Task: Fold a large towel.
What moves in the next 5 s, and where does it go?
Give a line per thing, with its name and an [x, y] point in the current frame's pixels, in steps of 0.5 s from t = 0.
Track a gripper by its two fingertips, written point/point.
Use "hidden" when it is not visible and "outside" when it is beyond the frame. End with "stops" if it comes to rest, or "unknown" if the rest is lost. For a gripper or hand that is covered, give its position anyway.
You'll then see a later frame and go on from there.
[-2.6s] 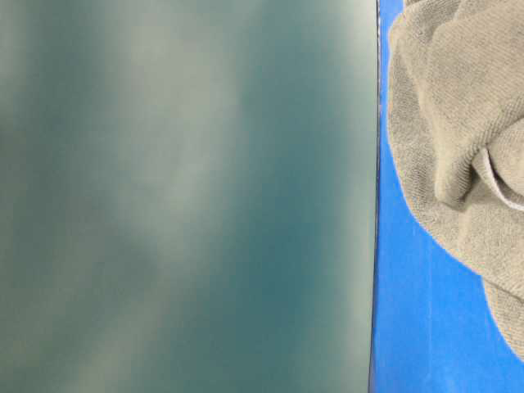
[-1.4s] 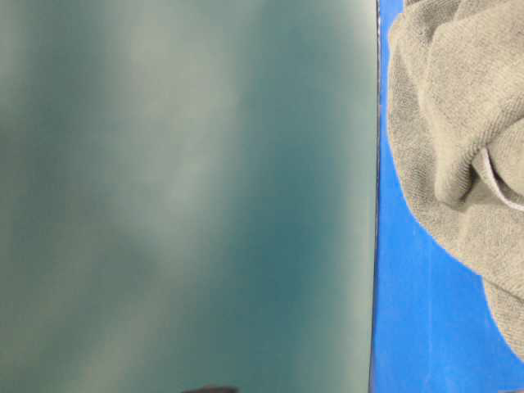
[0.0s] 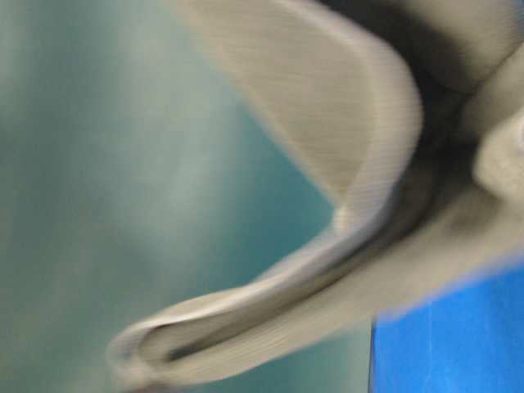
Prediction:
large beige towel: [377, 168] [242, 176] [193, 196] [253, 196] [286, 196] [319, 196] [352, 196] [442, 196] [478, 196] stops

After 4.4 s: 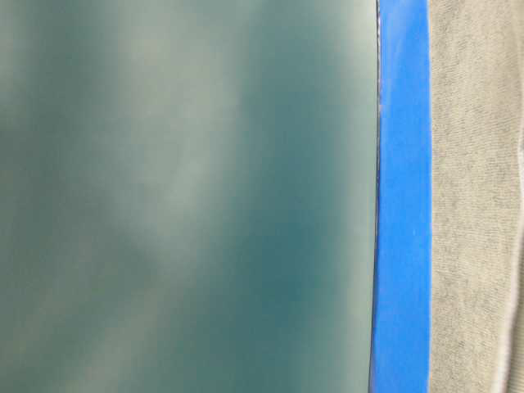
large beige towel: [478, 196] [478, 196] [478, 196] [479, 196] [476, 193] [400, 194] [343, 200] [326, 139] [317, 63] [284, 17] [402, 153]
left gripper: outside outside [449, 390]/[450, 391] [446, 388]/[448, 391] outside [242, 390]/[245, 391] outside outside outside outside outside
right gripper: outside outside outside outside outside outside outside outside outside [196, 46]/[199, 43] [265, 117]/[268, 113]

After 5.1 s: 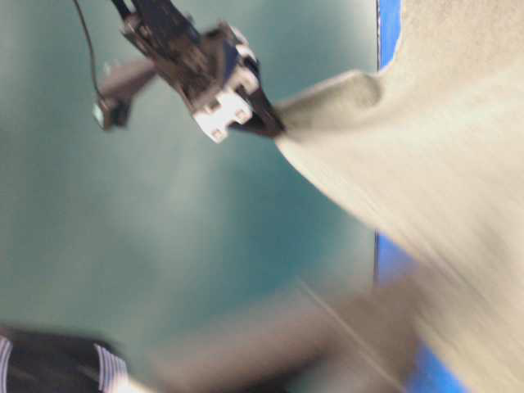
large beige towel: [434, 184] [444, 171] [456, 158] [460, 156] [460, 156] [460, 156] [457, 156] [438, 161] [419, 166] [447, 175] [497, 192]
left gripper: outside outside outside [260, 346]/[223, 347] [206, 307]/[185, 303] [311, 248]/[301, 245] [386, 209]/[383, 206] [353, 233]/[350, 229] [319, 257]/[317, 253] [356, 306]/[350, 295] outside
right gripper: [281, 133]/[283, 129] [299, 179]/[302, 175] [300, 201]/[305, 196] [266, 143]/[269, 138] [237, 26]/[244, 17] [318, 22]/[325, 16] [394, 60]/[397, 55] [354, 68]/[356, 64] [314, 77]/[316, 73] [376, 54]/[379, 49] [493, 8]/[496, 4]

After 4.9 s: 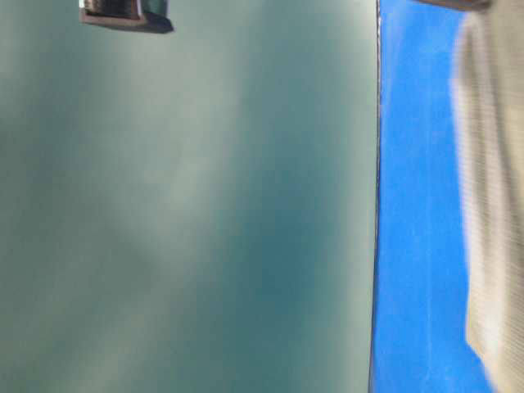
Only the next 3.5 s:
right gripper: [486, 7]/[490, 2] [517, 13]/[518, 7] outside outside outside outside outside outside

